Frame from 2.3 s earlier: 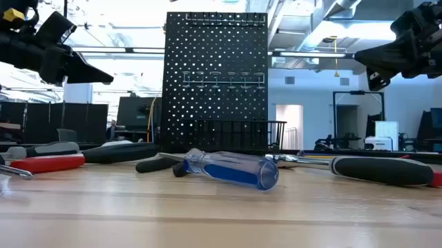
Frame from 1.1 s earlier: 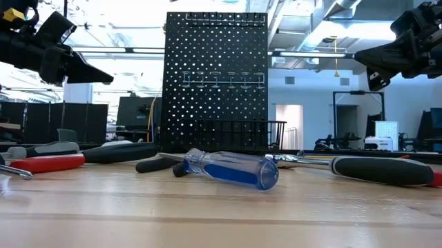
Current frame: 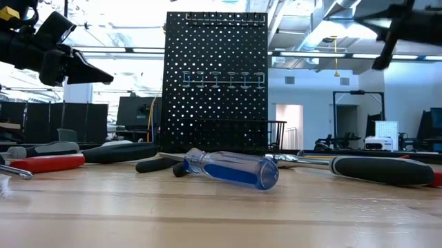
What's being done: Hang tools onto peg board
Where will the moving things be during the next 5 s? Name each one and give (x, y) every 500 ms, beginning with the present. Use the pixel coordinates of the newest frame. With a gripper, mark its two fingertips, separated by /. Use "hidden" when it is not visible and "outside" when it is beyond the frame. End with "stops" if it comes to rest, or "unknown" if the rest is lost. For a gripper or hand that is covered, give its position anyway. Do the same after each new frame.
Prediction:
ratchet wrench with black handle: (352, 169) (352, 169) (352, 169) (354, 169) (357, 169) (350, 153) (302, 88) (253, 78) (240, 101) (232, 104) (231, 109)
robot's right gripper: (350, 24)/(349, 25) (326, 17)/(326, 20) (319, 44)/(327, 65) (310, 121)/(337, 142) (309, 180)/(330, 180) (308, 171)/(310, 171) (286, 88)/(287, 89) (254, 88)/(254, 88) (240, 104)/(240, 104) (232, 109)/(233, 108) (234, 116)/(234, 115)

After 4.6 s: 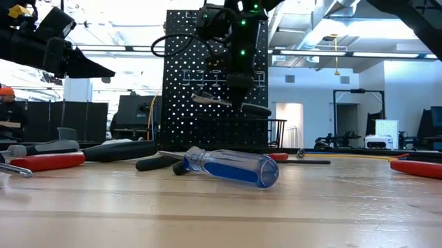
ratchet wrench with black handle: (231, 105) (231, 110) (232, 111) (232, 112) (236, 118) (244, 131) stops
robot's right gripper: (233, 109)/(233, 108) (232, 117)/(232, 116) (230, 118)/(230, 116) (234, 116)/(234, 115) (234, 116)/(234, 112) (231, 105)/(232, 102) (233, 60)/(236, 61) (259, 74)/(266, 81) (196, 74)/(217, 92) (171, 110)/(198, 125) (180, 137)/(208, 147)

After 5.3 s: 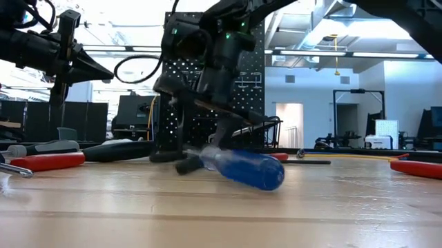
pliers with black handles: (188, 161) (196, 161) (214, 160) (221, 159) (222, 158) (220, 158) (219, 158) (219, 157) (219, 156) (217, 156) (213, 156)
screwdriver with clear blue handle: (238, 167) (245, 167) (256, 166) (262, 166) (263, 166) stops
thin black rod-shaped tool: (290, 163) (297, 162) (304, 162) (307, 162) stops
robot's right gripper: (180, 156)/(208, 163) (207, 160)/(222, 162) (211, 144)/(222, 144) (201, 138)/(233, 143) (199, 154)/(231, 157) (192, 151)/(218, 153) (199, 154)/(228, 156) (208, 169)/(223, 169) (214, 169)/(221, 168) (206, 161)/(209, 160) (192, 159)/(211, 160)

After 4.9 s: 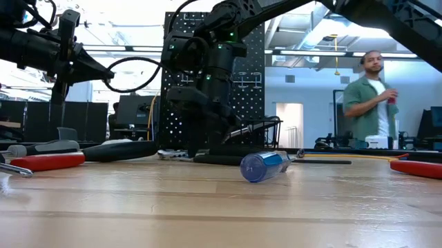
robot's right gripper: (194, 158)/(210, 160) (191, 154)/(212, 154) (172, 137)/(191, 146) (178, 145)/(194, 144) (192, 159)/(206, 156) (194, 163)/(205, 160) (210, 171)/(212, 170) (210, 165)/(212, 164) (215, 162)/(217, 161) (197, 143)/(212, 147) (201, 160)/(215, 157)

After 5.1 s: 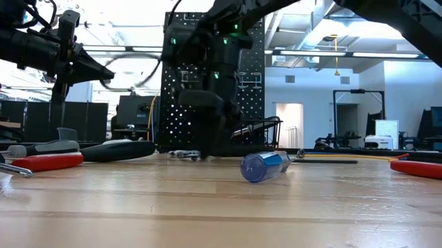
pliers with black handles: (221, 152) (223, 153) (226, 153) (216, 154) (216, 154) (217, 154) (219, 152) (221, 150) (229, 118) (242, 66) (235, 93)
robot's right gripper: (207, 166)/(219, 162) (222, 177)/(227, 174) (205, 159)/(210, 159) (197, 148)/(200, 148) (177, 130)/(189, 137) (169, 148)/(184, 149) (180, 166)/(190, 165) (194, 169)/(197, 168) (197, 129)/(200, 130) (218, 67)/(220, 66) (211, 99)/(211, 97)

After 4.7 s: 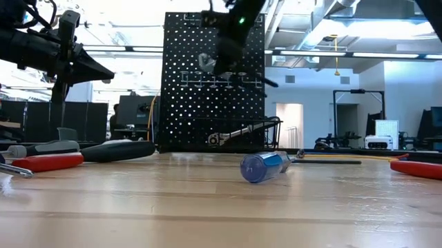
pliers with black handles: (237, 74) (233, 105) (235, 115) (225, 134) stops
robot's left gripper: (114, 76)/(114, 76) (114, 76)/(114, 76) (114, 76)/(114, 76) (114, 76)/(114, 76) (114, 76)/(114, 76) (114, 76)/(114, 76) (114, 72)/(114, 72) (114, 69)/(114, 69) (98, 83)/(98, 83) (46, 130)/(55, 128) outside/(5, 142)
robot's right gripper: (213, 77)/(214, 75) (212, 111)/(211, 108) (214, 116)/(213, 113) (211, 120)/(211, 114) (206, 99)/(210, 92) (202, 57)/(211, 59) (214, 68)/(224, 72) (229, 55)/(242, 65) (253, 78)/(262, 92) (247, 83)/(254, 94) (249, 79)/(253, 91)

